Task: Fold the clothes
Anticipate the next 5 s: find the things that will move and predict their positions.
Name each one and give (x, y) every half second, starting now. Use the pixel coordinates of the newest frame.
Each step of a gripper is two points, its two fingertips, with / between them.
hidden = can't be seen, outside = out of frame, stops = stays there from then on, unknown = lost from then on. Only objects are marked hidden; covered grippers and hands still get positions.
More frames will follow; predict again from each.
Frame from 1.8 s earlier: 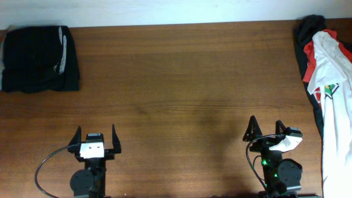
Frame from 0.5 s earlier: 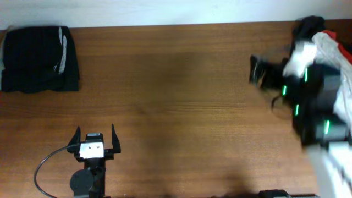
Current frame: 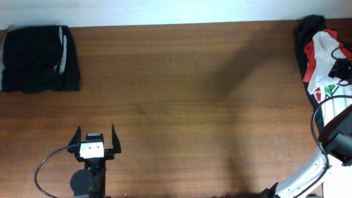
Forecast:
white T-shirt: (337, 105) (337, 105) (337, 105) (336, 104) (261, 101) (202, 100) (200, 100) (200, 100) (200, 100) (201, 100) (186, 103)
robot's left gripper: (81, 128)/(111, 126) (81, 128)/(111, 126) (81, 128)/(111, 126) (81, 128)/(111, 126) (81, 128)/(111, 126) (81, 128)/(111, 126) (79, 128)/(110, 126) (109, 110)/(137, 122) (112, 118)/(136, 112) (118, 127)/(137, 122) (98, 129)/(98, 129)
robot's right gripper: (336, 73)/outside (336, 76)/outside (339, 74)/(351, 77) (339, 73)/(340, 73) (157, 46)/(158, 46) (101, 87)/(123, 74) (268, 81)/(291, 99) (262, 123)/(285, 141) (260, 122)/(282, 139) (258, 124)/(280, 141) (220, 124)/(240, 131)

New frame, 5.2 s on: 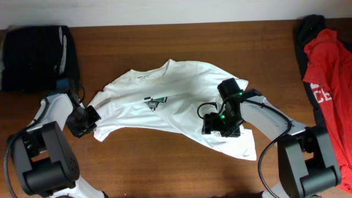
white T-shirt: (176, 105) (176, 104) (175, 101) (175, 101) (165, 108) (147, 121) (164, 112) (175, 91) stops
robot's left gripper: (95, 131)/(95, 131) (95, 130)/(95, 130) (95, 130)/(95, 130) (95, 131)/(95, 131) (97, 133)/(97, 133) (29, 121)/(29, 121) (39, 36)/(39, 36) (82, 72)/(105, 59) (70, 103)/(99, 88) (118, 148)/(143, 142) (129, 147)/(134, 146)
robot's right gripper: (203, 133)/(222, 135) (210, 124)/(210, 124) (240, 85)/(265, 96) (213, 140)/(236, 147) (227, 140)/(227, 140) (309, 100)/(309, 100) (274, 37)/(275, 37) (250, 51)/(278, 61) (237, 75)/(268, 83) (234, 81)/(264, 88) (232, 108)/(261, 114)

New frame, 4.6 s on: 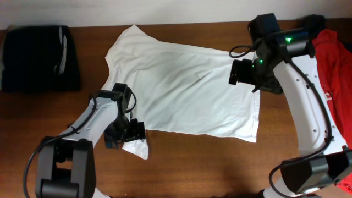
white T-shirt: (175, 91) (175, 91) (175, 91) (175, 91) (175, 91) (178, 94) (181, 99) (181, 101) (181, 102) (183, 102) (183, 92)
robot's left gripper: (119, 147)/(143, 142) (123, 147)/(136, 144) (126, 146)/(131, 145) (128, 142)/(128, 142) (128, 142)/(128, 142) (128, 142)/(128, 142) (115, 141)/(128, 138) (104, 148)/(129, 137) (119, 152)/(126, 148) (116, 139)/(116, 139) (113, 90)/(113, 90)
robot's right gripper: (234, 82)/(264, 89) (232, 112)/(259, 118) (240, 112)/(267, 121) (235, 133)/(258, 142) (244, 132)/(260, 143) (251, 137)/(254, 139) (267, 143)/(267, 143) (269, 143)/(269, 143) (269, 143)/(269, 143) (272, 138)/(272, 138) (271, 109)/(271, 110)

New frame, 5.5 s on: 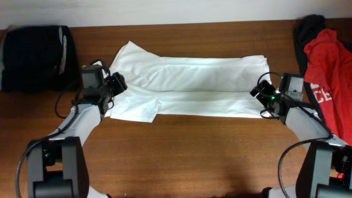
robot's left gripper: (110, 84)/(122, 78) (106, 113)/(128, 104) (120, 98)/(120, 98) (118, 69)/(120, 68) (128, 48)/(149, 45) (142, 67)/(159, 76) (147, 67)/(157, 73) (150, 69)/(150, 69) (150, 70)/(150, 70) (150, 70)/(150, 70) (140, 60)/(140, 60)
robot's right gripper: (255, 89)/(271, 105) (255, 89)/(275, 106) (255, 89)/(276, 105) (255, 88)/(276, 104) (254, 90)/(275, 105) (253, 91)/(274, 107) (254, 91)/(275, 107) (259, 65)/(280, 78) (248, 55)/(267, 63) (258, 61)/(258, 61) (265, 64)/(266, 64)

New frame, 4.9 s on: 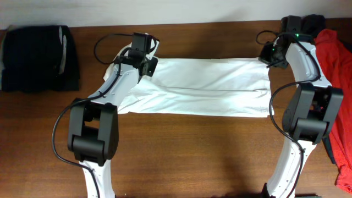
white T-shirt: (182, 85) (182, 89) (185, 91) (186, 92) (186, 92) (186, 94) (186, 96) (184, 97) (175, 101) (167, 103) (164, 104)
robot's left gripper: (145, 60)/(145, 60) (117, 61)/(119, 62) (153, 59)/(172, 66) (157, 58)/(175, 65) (156, 64)/(156, 64) (121, 73)/(121, 73) (105, 85)/(130, 89) (140, 92)/(140, 92) (112, 103)/(112, 103) (91, 92)/(116, 83) (92, 97)/(117, 88)
robot's right gripper: (266, 61)/(267, 61) (270, 70)/(270, 70) (275, 74)/(276, 74) (276, 75)/(276, 75) (276, 76)/(276, 76) (282, 87)/(282, 87) (267, 91)/(289, 105) (258, 100)/(259, 100) (255, 105)/(255, 105) (260, 88)/(286, 101) (249, 94)/(272, 100)

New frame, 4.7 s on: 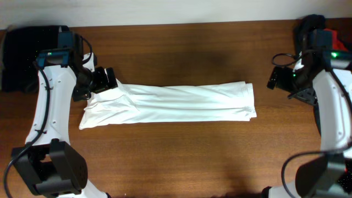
white T-shirt: (164, 104) (164, 104) (167, 105) (174, 106) (169, 103) (163, 103) stops
robot's left gripper: (91, 96)/(117, 86) (95, 97)/(120, 87) (95, 97)/(120, 87) (95, 97)/(120, 87) (95, 97)/(120, 87) (95, 97)/(120, 87) (95, 98)/(120, 88) (95, 97)/(120, 88) (92, 88)/(117, 81) (94, 96)/(113, 87) (117, 101)/(133, 94)
robot's right gripper: (270, 86)/(298, 98) (246, 92)/(267, 98) (233, 97)/(248, 101) (262, 111)/(262, 111) (201, 90)/(201, 90) (172, 91)/(191, 91) (180, 99)/(180, 99) (173, 110)/(175, 110) (243, 75)/(268, 87) (238, 92)/(262, 101) (237, 97)/(261, 106)

